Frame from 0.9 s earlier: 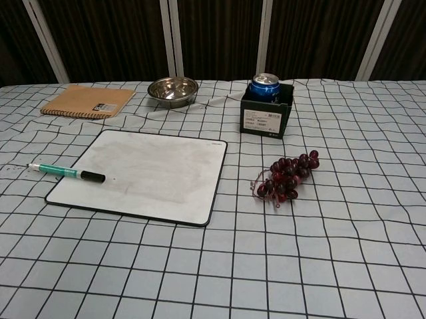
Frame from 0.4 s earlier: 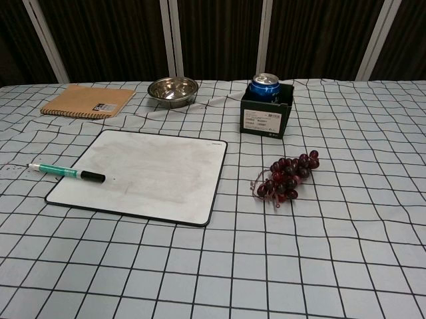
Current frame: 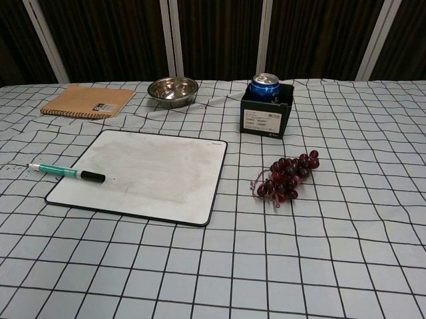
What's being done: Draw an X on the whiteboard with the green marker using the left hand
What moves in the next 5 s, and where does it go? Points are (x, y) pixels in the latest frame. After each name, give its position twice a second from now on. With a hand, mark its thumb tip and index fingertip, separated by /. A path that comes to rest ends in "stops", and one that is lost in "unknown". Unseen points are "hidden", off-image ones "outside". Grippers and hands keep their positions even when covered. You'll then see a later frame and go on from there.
green marker: (67, 172) (67, 172) (67, 172) (67, 172) (91, 146) (144, 120) (171, 123) (190, 132) (181, 136) (153, 110) (153, 95)
five-fingered robot hand: outside (19, 166)/(36, 139) (58, 176)/(70, 157) (76, 179)/(82, 169) (102, 150)/(104, 141) (151, 119)/(151, 109) (178, 121)/(176, 110) (196, 128)/(193, 117) (189, 133)/(186, 122) (160, 105)/(156, 95) (159, 89)/(154, 78)

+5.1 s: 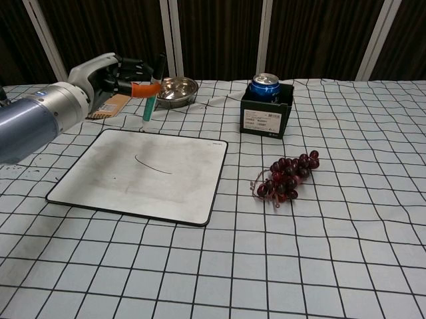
green marker: (154, 92) (181, 116) (184, 125) (166, 132) (142, 136) (148, 86) (176, 110) (184, 123) (184, 129) (183, 120) (171, 84)
five-fingered robot hand: (160, 86)/(155, 75) (189, 110)/(186, 99) (192, 120)/(188, 110) (175, 128)/(172, 118) (150, 130)/(147, 120) (156, 79)/(150, 68) (184, 104)/(180, 93) (193, 117)/(189, 107) (193, 123)/(189, 112) (191, 113)/(187, 102) (179, 79)/(175, 68)

